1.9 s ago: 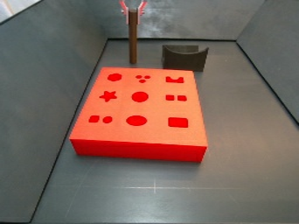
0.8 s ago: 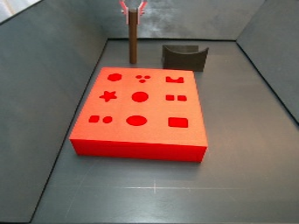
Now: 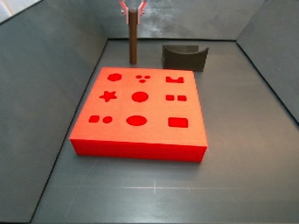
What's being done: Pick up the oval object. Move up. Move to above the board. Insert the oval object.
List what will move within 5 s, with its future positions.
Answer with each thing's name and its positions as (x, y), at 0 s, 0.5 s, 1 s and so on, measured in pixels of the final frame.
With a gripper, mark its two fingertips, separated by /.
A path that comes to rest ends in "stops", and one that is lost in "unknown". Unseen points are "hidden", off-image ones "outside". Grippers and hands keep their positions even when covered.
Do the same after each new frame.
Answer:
brown oval peg: (133, 37) (133, 30) (133, 24) (132, 20) (130, 16) (129, 12) (127, 13) (126, 14) (125, 14) (126, 11) (129, 19)
gripper: (141, 24)/(128, 24) (141, 19)/(128, 18) (141, 11)/(129, 9) (142, 4)/(132, 2) outside outside outside outside outside outside (135, 9)/(134, 3)

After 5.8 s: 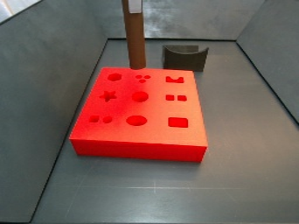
brown oval peg: (135, 30) (138, 56) (134, 53) (133, 64) (132, 78) (128, 81) (130, 80) (135, 82) (136, 81) (135, 92) (134, 99)
gripper: (138, 14)/(137, 7) (143, 47)/(141, 38) (140, 42)/(141, 32) (130, 44)/(135, 33) (134, 68)/(137, 56) (130, 73)/(133, 60) (133, 70)/(135, 58) (138, 73)/(140, 61) (140, 71)/(142, 59) (138, 82)/(140, 70) (136, 92)/(139, 79)

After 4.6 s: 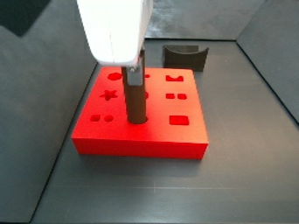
brown oval peg: (135, 94) (133, 100) (133, 101) (135, 100) (136, 98) (137, 77) (130, 61) (128, 42) (134, 31) (141, 20) (145, 13)
gripper: (137, 85)/(140, 73) (136, 93)/(138, 80) (136, 95)/(138, 83) (138, 90)/(141, 78) (140, 90)/(142, 78) (141, 66)/(143, 55) (134, 45)/(139, 35) outside outside outside outside

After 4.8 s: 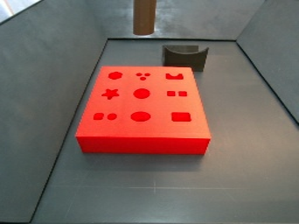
brown oval peg: (145, 13) (146, 14) (146, 14) (147, 14) (146, 15) (144, 17) (143, 18) (141, 19) (139, 20) (137, 21) (135, 22)

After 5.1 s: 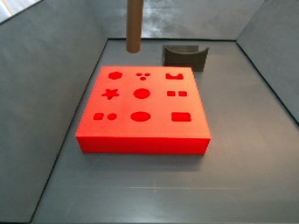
brown oval peg: (135, 22) (132, 23) (129, 23) (127, 23) (127, 22) (128, 24) (139, 37) (141, 55) (138, 73) (137, 76) (137, 77)
gripper: outside outside outside outside outside outside (142, 6)/outside (140, 43)/(143, 32) (144, 66)/(146, 55) (138, 68)/(140, 56) (142, 68)/(144, 57)

